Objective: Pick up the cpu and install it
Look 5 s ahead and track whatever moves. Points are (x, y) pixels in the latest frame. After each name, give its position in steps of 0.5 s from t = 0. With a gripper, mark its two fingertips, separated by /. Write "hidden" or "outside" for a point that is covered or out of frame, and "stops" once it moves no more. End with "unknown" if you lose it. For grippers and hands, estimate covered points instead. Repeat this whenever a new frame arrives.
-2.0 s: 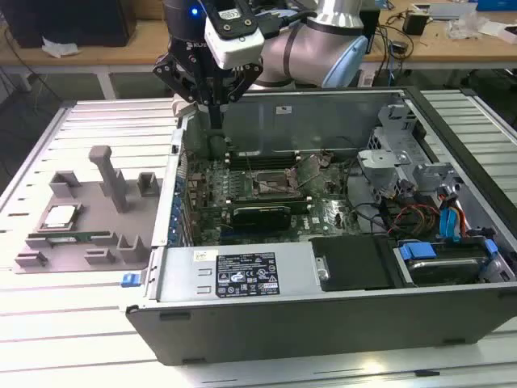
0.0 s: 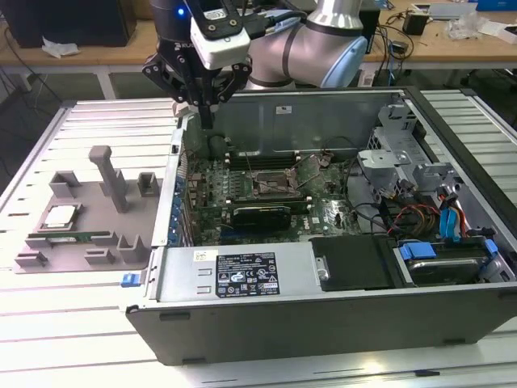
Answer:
gripper: (210, 126)/(210, 126) (205, 126)/(205, 126) (198, 126)/(197, 126) (190, 126)/(189, 126) (182, 127)/(182, 127) (172, 127)/(172, 127) (163, 127)/(162, 127) (155, 127)/(154, 127) (147, 127)/(146, 127) (139, 127)/(138, 127) (129, 128)/(128, 128)

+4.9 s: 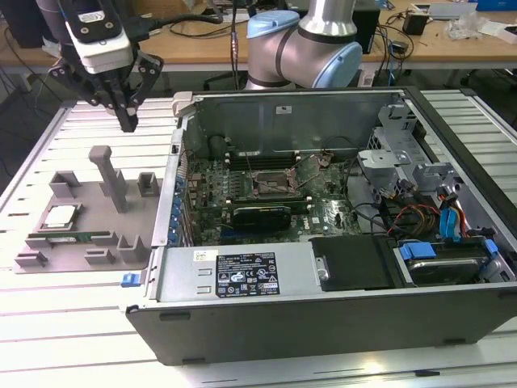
gripper: (132, 128)/(131, 128) (116, 128)/(116, 128) (108, 128)/(108, 128) (103, 129)/(103, 129) (97, 133)/(97, 133) (92, 135)/(92, 135) (87, 137)/(87, 137) (82, 139)/(82, 139) (78, 141)/(77, 141) (71, 147)/(71, 147) (65, 151)/(64, 151)

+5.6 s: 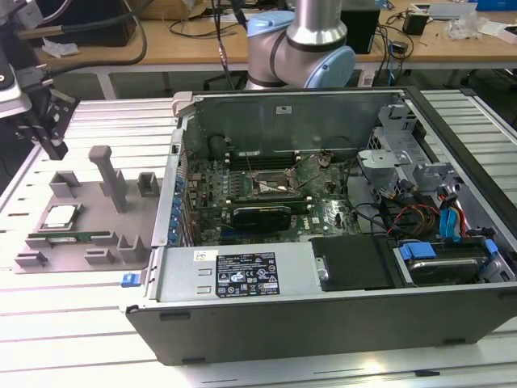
gripper: (60, 154)/(60, 154) (56, 157)/(56, 157) (52, 159)/(52, 159) (49, 162)/(49, 162) (48, 164)/(48, 164) (49, 165)/(48, 165) (49, 165)/(49, 165) (49, 165)/(48, 165) (43, 166)/(42, 166) (36, 167)/(35, 167) (28, 168)/(28, 168)

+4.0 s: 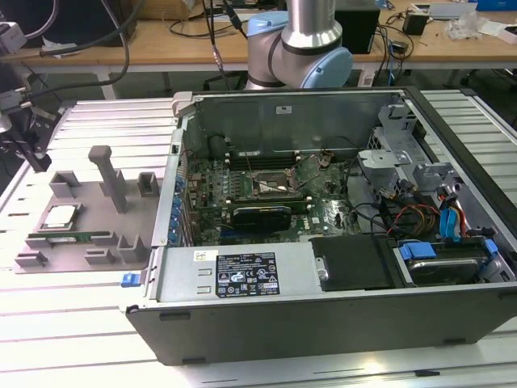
gripper: (43, 166)/(42, 166) (36, 167)/(35, 167) (28, 168)/(28, 168) (21, 170)/(20, 170) (20, 174)/(20, 174) (24, 179)/(23, 179) (28, 184)/(28, 184) (34, 188)/(33, 188) (38, 192)/(38, 192) (43, 196)/(42, 196) (51, 202)/(51, 202)

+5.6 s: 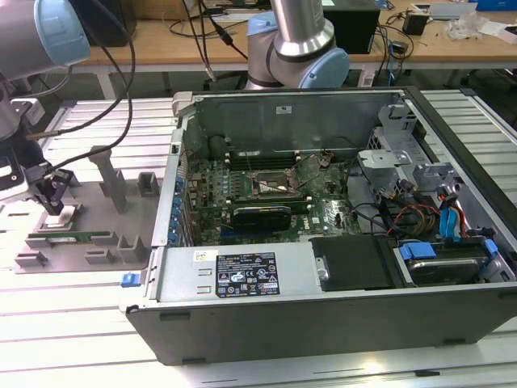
gripper: (56, 209)/(56, 209) (57, 210)/(56, 210) (57, 210)/(56, 210) (63, 210)/(50, 210) (69, 210)/(44, 209) (70, 211)/(45, 210) (71, 210)/(45, 210) (72, 211)/(43, 211) (72, 213)/(43, 213) stops

